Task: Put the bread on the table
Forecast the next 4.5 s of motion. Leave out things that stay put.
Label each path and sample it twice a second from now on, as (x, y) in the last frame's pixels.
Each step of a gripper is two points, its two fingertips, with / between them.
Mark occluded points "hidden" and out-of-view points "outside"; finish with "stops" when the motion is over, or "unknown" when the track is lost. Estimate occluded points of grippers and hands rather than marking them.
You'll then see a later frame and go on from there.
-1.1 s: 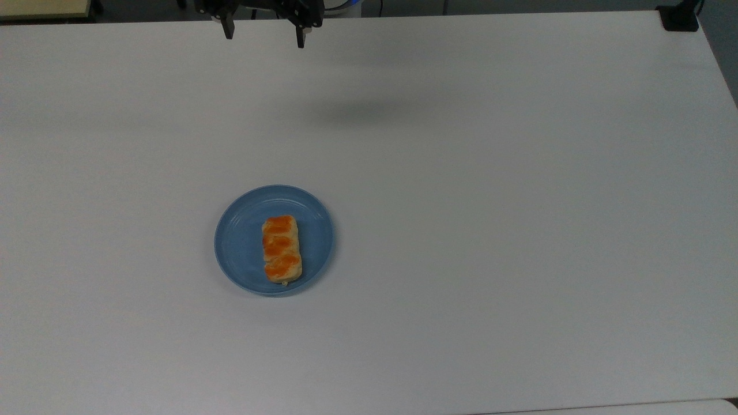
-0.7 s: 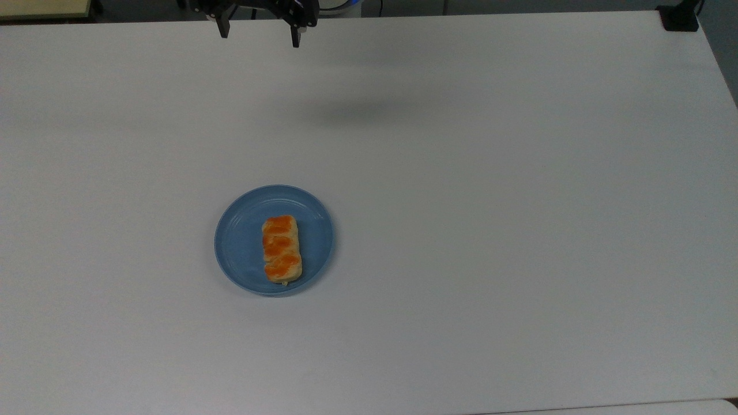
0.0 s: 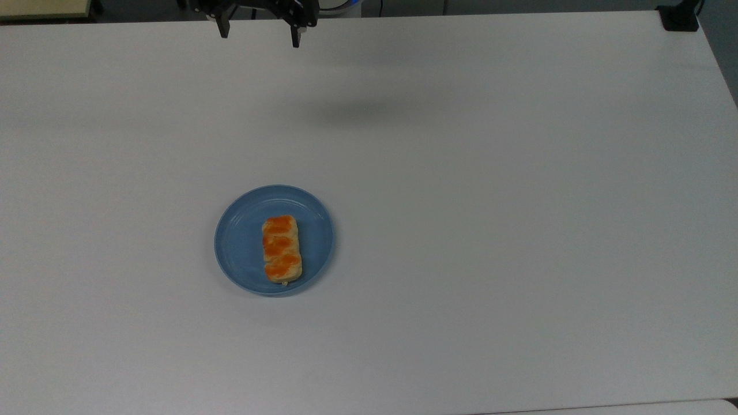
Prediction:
golden bread loaf: (281, 249) (281, 249) (281, 249) (281, 249) (281, 249) (282, 251) (333, 247) (404, 235) (434, 226) (431, 226)
gripper: (230, 36)/(293, 44) (231, 55)/(294, 62) (236, 143)/(296, 151) (255, 227)/(309, 233) (262, 249)/(313, 255) (273, 257)/(298, 259) (291, 256)/(313, 258) (414, 236)/(437, 237) (413, 229)/(453, 231) (360, 164)/(415, 169)

